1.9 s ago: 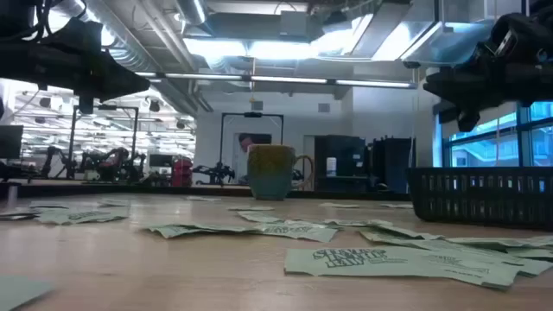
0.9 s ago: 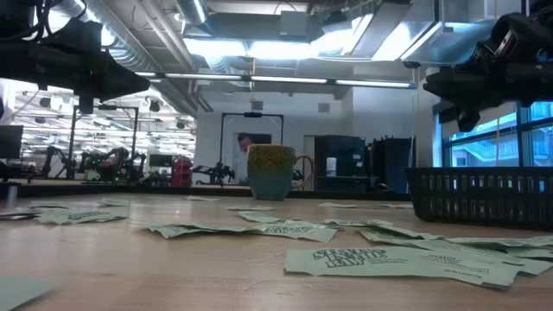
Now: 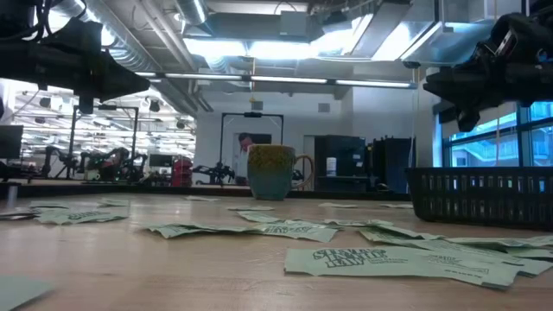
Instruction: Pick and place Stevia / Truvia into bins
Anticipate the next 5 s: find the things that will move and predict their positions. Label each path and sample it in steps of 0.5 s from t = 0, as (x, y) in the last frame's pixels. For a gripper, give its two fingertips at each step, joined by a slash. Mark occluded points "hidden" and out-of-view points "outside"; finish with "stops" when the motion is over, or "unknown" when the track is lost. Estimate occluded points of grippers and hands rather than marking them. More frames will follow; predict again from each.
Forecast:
robot's right gripper: (427, 85)/(424, 92) (427, 85)/(424, 92) (427, 85)/(424, 92) (426, 86)/(424, 92) (425, 83)/(423, 90) (417, 111)/(419, 115) (404, 170)/(408, 171) (407, 185)/(415, 186) (412, 205)/(420, 205) (420, 218)/(421, 218) (421, 186)/(421, 186)

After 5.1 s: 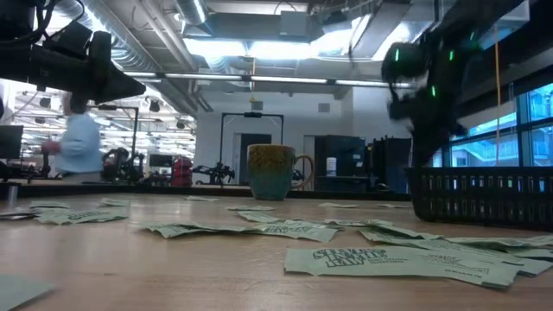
green Stevia packet: (410, 175) (414, 99) hidden hidden hidden hidden hidden hidden hidden hidden hidden
robot's right gripper: (411, 165)/(411, 165) (415, 112)/(415, 112) (441, 181)/(441, 181) (446, 188)/(446, 188) (399, 147)/(405, 148) (390, 178)/(395, 178) (395, 198)/(399, 199) (392, 198)/(396, 198) (385, 195)/(391, 196) (390, 205)/(394, 204) (398, 220)/(400, 220)

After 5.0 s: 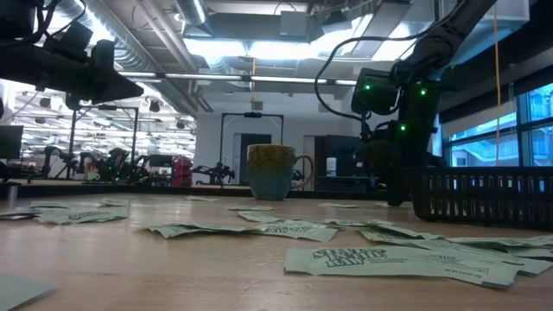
green Stevia packet: (391, 205) (387, 177) (416, 127) (448, 149) hidden hidden hidden hidden hidden hidden hidden
green Stevia packet: (339, 206) (339, 206) (339, 206) (339, 206) (339, 206) (339, 206) (339, 206) (339, 206) (339, 206) (339, 206) (358, 181)
robot's right gripper: (398, 220)/(400, 220) (389, 186)/(389, 186) (437, 135)/(437, 135) (461, 163)/(461, 163) (474, 194)/(473, 194) (479, 183)/(466, 182) (369, 128)/(368, 129) (338, 125)/(340, 128) (336, 138)/(342, 143) (344, 198)/(351, 198) (349, 216)/(354, 215)

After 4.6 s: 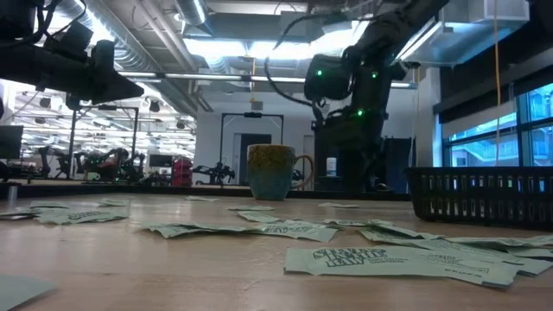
green Stevia packet: (339, 206) (362, 175) (386, 145) (410, 115) hidden hidden hidden hidden hidden hidden hidden
green Stevia packet: (540, 240) (540, 240) (540, 240) (540, 240) (540, 240) (540, 240) (540, 240) (540, 240) (539, 240) (538, 241) (515, 198)
robot's right gripper: (344, 203)/(351, 202) (351, 217)/(355, 216) (355, 169)/(355, 169) (427, 130)/(426, 130) (476, 180)/(475, 180) (462, 189)/(461, 189) (462, 176)/(454, 176) (511, 136)/(492, 139) outside/(541, 174) outside/(536, 258) outside

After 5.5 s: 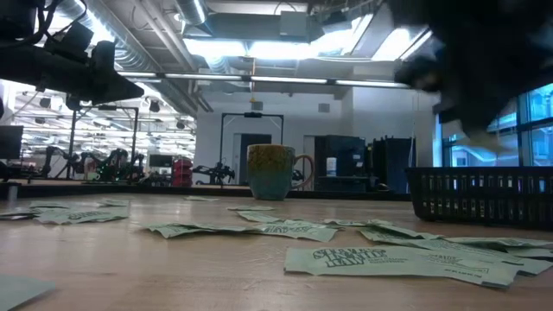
green Stevia packet: (486, 143) (451, 136) hidden hidden hidden hidden hidden hidden hidden hidden hidden
robot's right gripper: (463, 143)/(463, 143) (445, 149)/(445, 149) (465, 203)/(465, 203) (472, 207)/(470, 206) (408, 128)/(403, 131) (367, 95)/(362, 99) (370, 173)/(362, 172) (383, 235)/(375, 231) (382, 236)/(381, 236) (383, 238)/(373, 234) (381, 238)/(376, 236)

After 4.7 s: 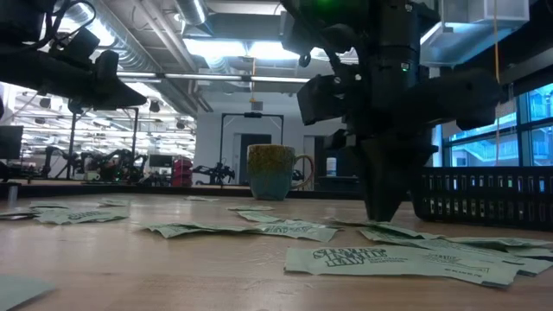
green Stevia packet: (357, 222) (357, 222) (358, 222) (349, 129) hidden hidden hidden hidden hidden hidden hidden
robot's right gripper: (382, 238)/(377, 236) (381, 238)/(375, 236) (377, 230)/(377, 230) (374, 131)/(374, 131) (449, 128)/(449, 128) (502, 202)/(502, 202) (479, 179)/(478, 179) (394, 85)/(388, 96) (488, 191)/(478, 190) (494, 227)/(492, 224) (547, 277)/(549, 273)

